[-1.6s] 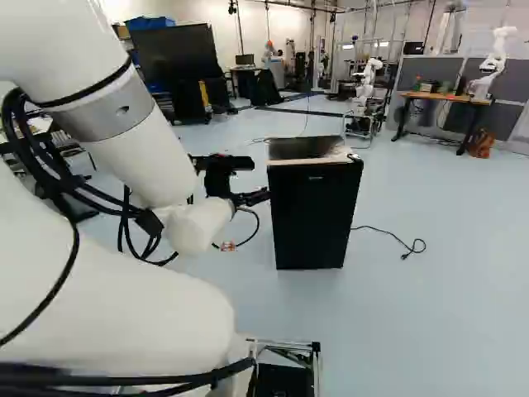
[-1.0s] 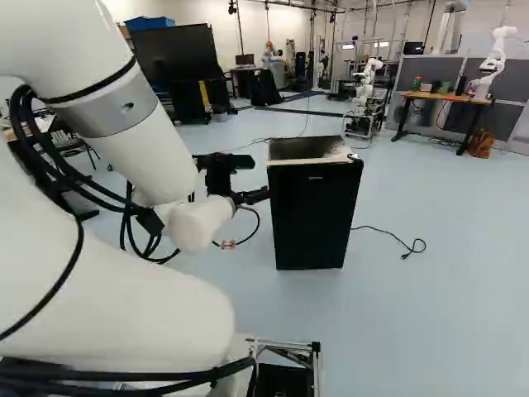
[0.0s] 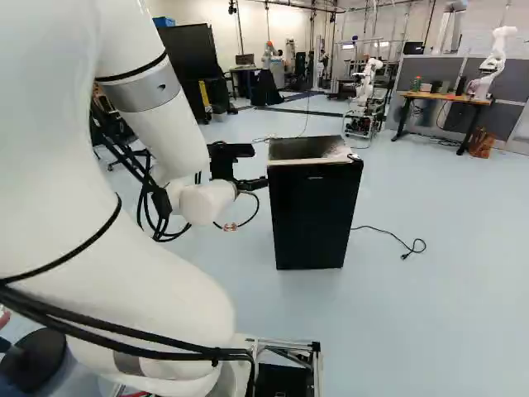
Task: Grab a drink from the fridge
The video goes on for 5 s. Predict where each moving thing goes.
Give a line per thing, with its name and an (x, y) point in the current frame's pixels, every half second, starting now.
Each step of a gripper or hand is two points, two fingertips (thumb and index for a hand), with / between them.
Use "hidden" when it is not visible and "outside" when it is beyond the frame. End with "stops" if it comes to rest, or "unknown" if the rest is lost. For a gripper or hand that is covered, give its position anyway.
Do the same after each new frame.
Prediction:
robot gripper: (270, 179)/(234, 168) (266, 177)/(231, 166) (261, 175)/(229, 165) (262, 179)/(231, 169) (263, 183)/(233, 173) (269, 186)/(242, 173) (274, 186)/(250, 172) (275, 184)/(252, 170) (277, 182)/(255, 168) stops
hand on the left: (2, 308)/(8, 314) (2, 305)/(7, 315) (1, 303)/(5, 316) (1, 303)/(5, 316) (1, 303)/(5, 316) (1, 303)/(5, 316) (2, 303)/(7, 315) (2, 302)/(8, 315) (5, 305)/(17, 316) stops
hand on the right: outside outside (6, 289)/(14, 299) (5, 288)/(14, 299) (5, 288)/(13, 299) (5, 288)/(13, 299) (6, 289)/(14, 300) (7, 289)/(17, 301) (12, 291)/(24, 300) (16, 292)/(27, 303) (15, 293)/(27, 304)

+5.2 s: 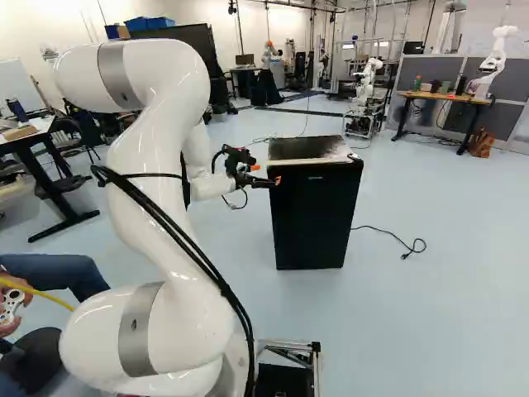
robot gripper: (280, 179)/(260, 166) (285, 181)/(264, 168) (288, 184)/(266, 171) (287, 187)/(266, 174) (283, 187)/(260, 175) (273, 187)/(250, 175) (264, 184)/(243, 173) (262, 182)/(242, 170) (264, 180)/(245, 167) (271, 179)/(252, 165) (277, 180)/(259, 166)

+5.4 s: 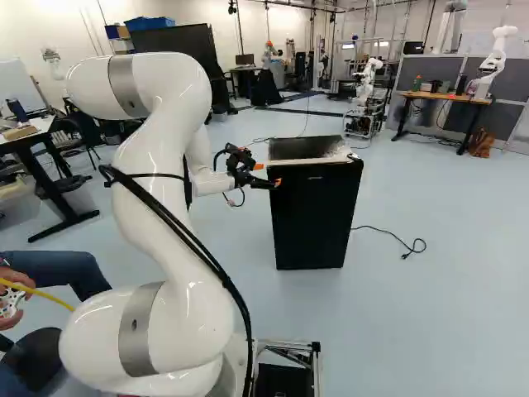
black mini fridge door: (313, 215) (313, 215) (313, 215) (313, 215) (313, 215) (313, 216) (315, 218) (318, 223) (321, 228) stops
robot gripper: (281, 180)/(264, 166) (284, 181)/(267, 167) (284, 184)/(266, 169) (283, 183)/(265, 169) (283, 182)/(265, 168) (287, 183)/(269, 168) (290, 186)/(271, 171) (294, 192)/(274, 176) (297, 197)/(277, 181) (300, 201)/(280, 184) (303, 204)/(283, 186)
hand on the left: (7, 303)/(22, 312) (7, 303)/(22, 312) (7, 303)/(22, 312) (7, 303)/(22, 312) (7, 303)/(22, 312) (6, 303)/(22, 312) (7, 301)/(23, 311) (11, 294)/(29, 305) (16, 286)/(34, 299) (20, 280)/(38, 292) (23, 276)/(39, 285)
hand on the right: (17, 289)/(28, 297) (17, 289)/(28, 297) (17, 289)/(28, 297) (17, 289)/(28, 297) (17, 289)/(28, 297) (17, 289)/(28, 297) (17, 288)/(29, 295) (19, 283)/(35, 288) (21, 278)/(40, 281) (22, 272)/(44, 275) (21, 268)/(45, 270)

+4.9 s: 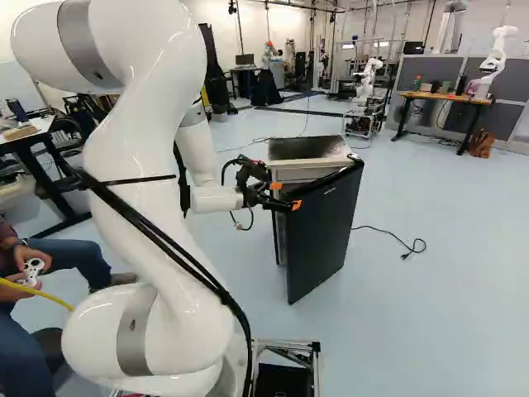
black mini fridge door: (322, 230) (322, 230) (326, 234) (332, 239) (335, 241) (336, 242) (338, 243) (345, 245) (356, 246) (367, 246) (379, 246)
robot gripper: (302, 203)/(282, 185) (309, 211)/(288, 189) (318, 224)/(300, 199) (326, 240)/(313, 211) (329, 243)/(318, 212) (333, 242)/(323, 210) (344, 244)/(336, 210) (362, 247)/(355, 212) (379, 249)/(375, 213) (396, 249)/(395, 213) (414, 250)/(414, 213)
hand on the left: (24, 275)/(40, 285) (20, 277)/(37, 286) (19, 277)/(36, 286) (20, 278)/(36, 287) (22, 278)/(37, 287) (22, 278)/(39, 287) (20, 278)/(38, 288) (18, 278)/(37, 288) (16, 281)/(34, 290) (13, 285)/(31, 295) (11, 290)/(28, 299)
hand on the right: (22, 267)/(45, 270) (17, 270)/(42, 271) (15, 270)/(41, 272) (17, 270)/(42, 272) (20, 269)/(42, 272) (19, 270)/(43, 272) (17, 272)/(42, 273) (15, 272)/(40, 273) (14, 274)/(39, 275) (13, 278)/(36, 278) (12, 281)/(33, 281)

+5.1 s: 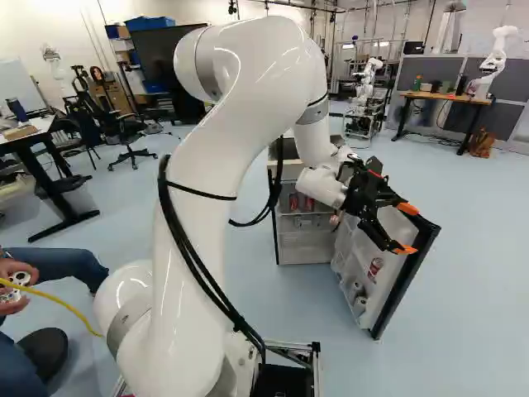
robot gripper: (417, 251)/(418, 213) (423, 250)/(424, 212) (414, 238)/(405, 201) (401, 219)/(380, 188) (382, 208)/(356, 184) (363, 198)/(332, 181) (344, 190)/(309, 179) (327, 192)/(293, 185) (319, 196)/(286, 190) (319, 202)/(287, 195) (319, 206)/(289, 200)
hand on the left: (11, 291)/(27, 300) (7, 293)/(24, 304) (4, 296)/(22, 308) (2, 301)/(19, 313) (2, 306)/(16, 318) (1, 312)/(13, 324) (1, 317)/(11, 329) stops
hand on the right: (12, 282)/(32, 282) (7, 283)/(28, 286) (6, 285)/(24, 289) (5, 289)/(21, 294) (5, 292)/(19, 300) (5, 296)/(17, 306) (5, 299)/(16, 310) stops

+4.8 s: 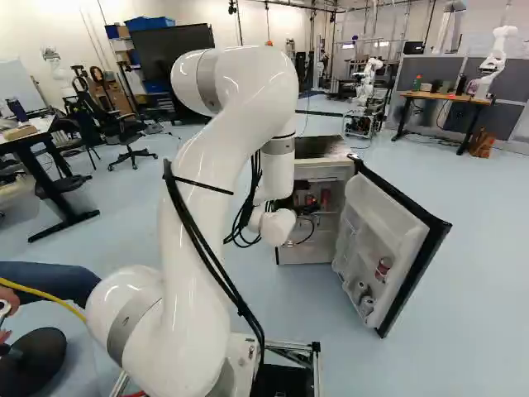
robot gripper: (319, 205)/(288, 198) (320, 208)/(291, 202) (321, 210)/(293, 203) (322, 211)/(295, 205) stops

